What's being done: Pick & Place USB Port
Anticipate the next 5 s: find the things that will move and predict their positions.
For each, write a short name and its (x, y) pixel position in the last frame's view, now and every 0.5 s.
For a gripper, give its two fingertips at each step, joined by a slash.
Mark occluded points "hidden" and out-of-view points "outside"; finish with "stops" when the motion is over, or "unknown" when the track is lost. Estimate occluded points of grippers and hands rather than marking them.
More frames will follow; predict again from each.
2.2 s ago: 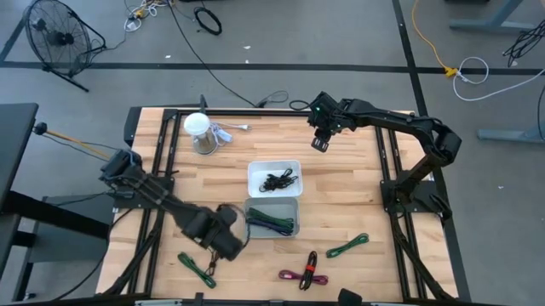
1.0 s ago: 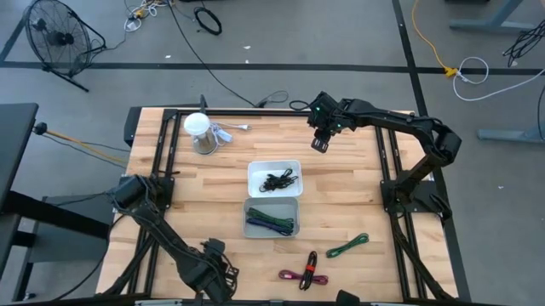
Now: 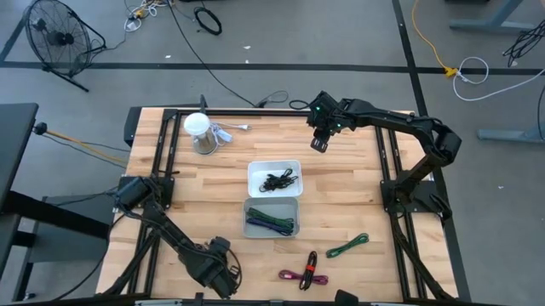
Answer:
thin black cable: hidden hidden hidden hidden (255, 174) (262, 174) (268, 176) (268, 179) (269, 183) stops
robot's left gripper: (215, 263)/(218, 264) (212, 250)/(212, 251) (232, 222)/(233, 222) (227, 172)/(227, 172) (248, 176)/(248, 177) (262, 179)/(262, 180) (271, 175)/(272, 179) (271, 176)/(272, 183) (272, 182)/(272, 189) stops
robot's right gripper: (314, 136)/(317, 131) (314, 135)/(316, 130) (312, 137)/(314, 132) (301, 152)/(302, 147) (293, 183)/(292, 177) (299, 210)/(298, 204) (311, 220)/(312, 213) (328, 234)/(328, 227) (336, 252)/(336, 245) (342, 251)/(342, 241) (338, 258)/(338, 245)

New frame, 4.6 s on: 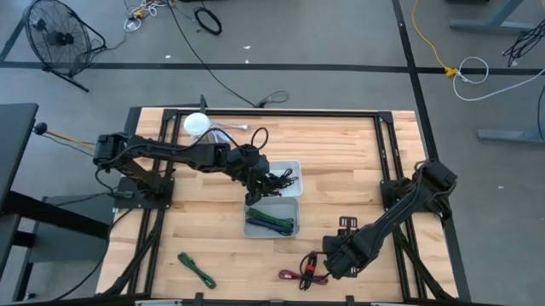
green coiled cable: hidden hidden hidden hidden hidden (322, 235) (286, 227) (273, 218) (273, 216) (272, 215) (272, 211)
robot's right gripper: (342, 252)/(342, 241) (339, 258)/(339, 245) (341, 258)/(341, 245) (339, 251)/(339, 250) (342, 249)/(342, 249) (314, 233)/(314, 233) (277, 229)/(277, 229) (267, 216)/(267, 216) (272, 212)/(272, 212) (271, 212)/(271, 208) (269, 225)/(269, 216)

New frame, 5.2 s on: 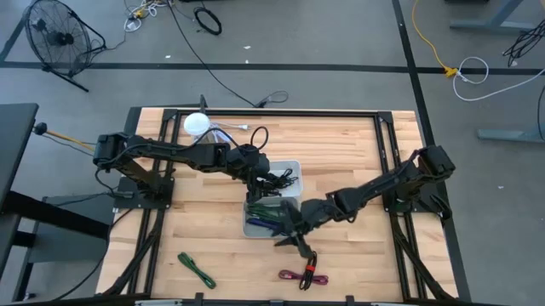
black cable with red strap: (308, 270) (308, 270) (308, 270) (308, 270) (309, 270) (309, 270) (310, 269) (313, 270) (313, 255) (303, 216) (292, 185)
robot's left gripper: (272, 179)/(272, 187) (272, 179)/(272, 187) (272, 177)/(273, 185) (272, 177)/(273, 185) (273, 176)/(274, 184) (274, 174)/(275, 182) (274, 174)/(275, 182) (274, 174)/(275, 182) (274, 174)/(275, 182) (274, 169)/(276, 177) (257, 130)/(263, 137)
robot's right gripper: (275, 245)/(272, 237) (299, 276)/(295, 268) (310, 277)/(307, 269) (313, 276)/(310, 267) (313, 279)/(308, 266) (312, 276)/(307, 262) (312, 278)/(307, 264) (315, 278)/(314, 275) (315, 267)/(313, 264) (303, 210)/(303, 207) (282, 185)/(282, 182)

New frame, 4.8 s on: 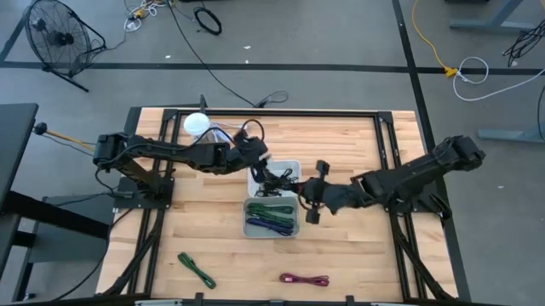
black cable with red strap: (295, 188) (287, 181) (280, 174) (275, 172) stops
robot's left gripper: (267, 148)/(272, 155) (252, 122)/(258, 129) (242, 123)/(247, 131) (242, 135)/(246, 144) (231, 168)/(231, 176) (215, 211)/(213, 220) (205, 240)/(202, 249) (197, 262)/(194, 271) (194, 271)/(191, 279) (197, 269)/(195, 277) (199, 267)/(196, 274)
robot's right gripper: (293, 189)/(294, 186) (278, 176)/(278, 174) (274, 172)/(274, 170) (273, 177)/(275, 170) stops

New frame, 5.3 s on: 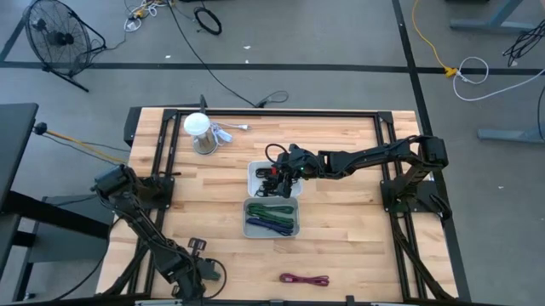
green coiled cable: (199, 268) (227, 248) (258, 222) (273, 215) stops
robot's left gripper: (196, 271)/(196, 272) (218, 254)/(217, 255) (254, 212)/(254, 213) (270, 216)/(270, 217) (269, 213)/(269, 219) (271, 209)/(271, 215) (267, 202)/(267, 209) (258, 208)/(257, 214) (251, 233)/(250, 240) (252, 259)/(250, 266) (252, 265)/(250, 272)
robot's right gripper: (269, 176)/(272, 167) (269, 176)/(272, 167) (284, 172)/(288, 163) (298, 162)/(302, 153) (298, 161)/(302, 152) (297, 165)/(301, 156) (303, 216)/(305, 206) (299, 286)/(297, 275) (299, 286)/(299, 276) (302, 290)/(302, 282) (302, 289)/(302, 282)

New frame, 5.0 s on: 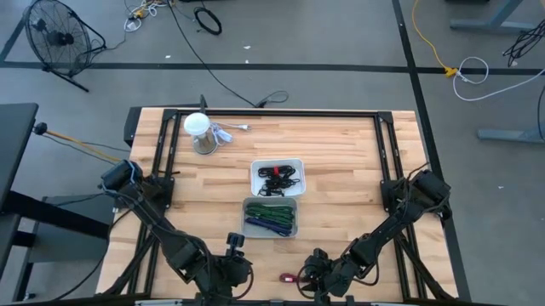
maroon coiled cable: (304, 280) (304, 280) (304, 280) (304, 280) (298, 269) (293, 259) (278, 231) (271, 219) (271, 218) hidden hidden
robot's left gripper: (252, 265)/(250, 272) (252, 266)/(251, 274) (252, 267)/(251, 275) (252, 268)/(251, 276) (252, 268)/(251, 276) (252, 268)/(251, 276) (255, 263)/(254, 271) (261, 244)/(260, 251) (268, 220)/(268, 227) (271, 206)/(272, 213) (271, 206)/(272, 213)
robot's right gripper: (302, 289)/(302, 282) (302, 286)/(303, 278) (303, 285)/(304, 277) (303, 285)/(304, 278) (304, 287)/(304, 286) (300, 280)/(300, 280) (281, 236)/(281, 236) (272, 219)/(272, 219) (272, 216)/(272, 216) (276, 215)/(276, 215) (279, 215)/(279, 214)

